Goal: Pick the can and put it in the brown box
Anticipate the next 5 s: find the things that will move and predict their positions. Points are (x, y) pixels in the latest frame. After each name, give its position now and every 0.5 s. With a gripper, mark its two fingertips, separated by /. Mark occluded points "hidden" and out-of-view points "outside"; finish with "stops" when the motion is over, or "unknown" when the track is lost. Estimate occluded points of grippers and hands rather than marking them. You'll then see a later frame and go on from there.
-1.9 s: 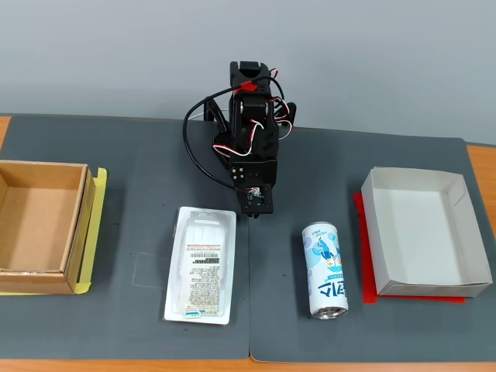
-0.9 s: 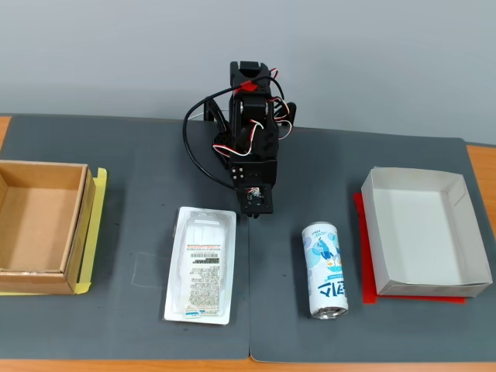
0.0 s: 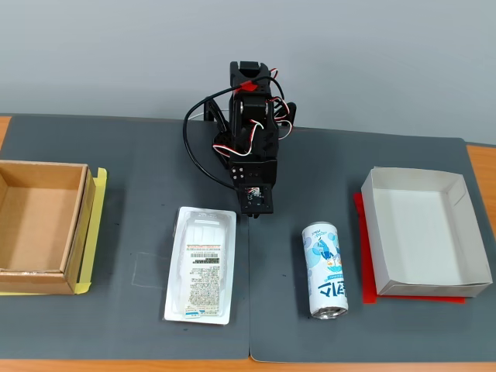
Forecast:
gripper: (253, 218)/(252, 218) (253, 217)/(253, 217) (258, 220)/(257, 220) (288, 232)/(287, 232) (335, 245)/(334, 246) (342, 253)/(309, 255) (359, 255)/(316, 259) (358, 263)/(316, 266) (350, 270)/(309, 272) (348, 276)/(308, 277) (349, 279)/(323, 280)

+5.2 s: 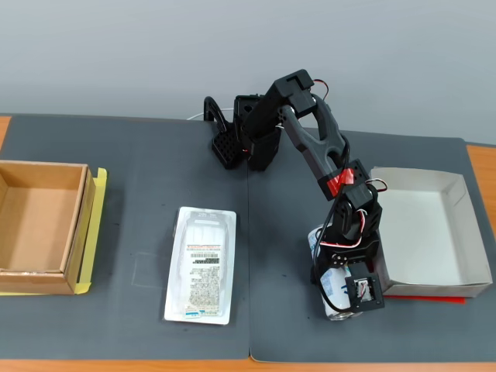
white and blue drink can: (334, 271) (332, 268) (317, 268) (269, 256) (192, 215) (101, 187) (29, 187) (19, 192) (18, 204) (42, 230) (35, 229)
gripper: (349, 279)/(324, 280) (346, 276)/(325, 276) (335, 275)/(314, 275) (288, 279)/(264, 281) (207, 233)/(179, 231) (94, 203)/(67, 194) (37, 205)/(12, 195) (24, 208)/(1, 198) (19, 216)/outside (33, 218)/outside (44, 202)/(44, 202)

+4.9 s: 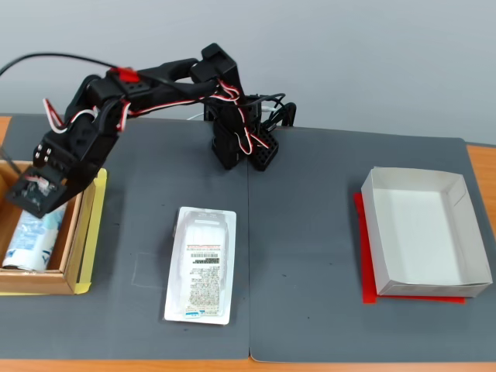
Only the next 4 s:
white and blue drink can: (37, 229) (27, 226) (46, 229) (44, 229) stops
gripper: (44, 209)/(43, 209) (83, 168)/(83, 168) (166, 161)/(166, 161) (219, 193)/(219, 193) (239, 221)/(239, 221) (255, 228)/(254, 228) (255, 233)/(255, 233) (254, 219)/(253, 219) (254, 219)/(254, 219)

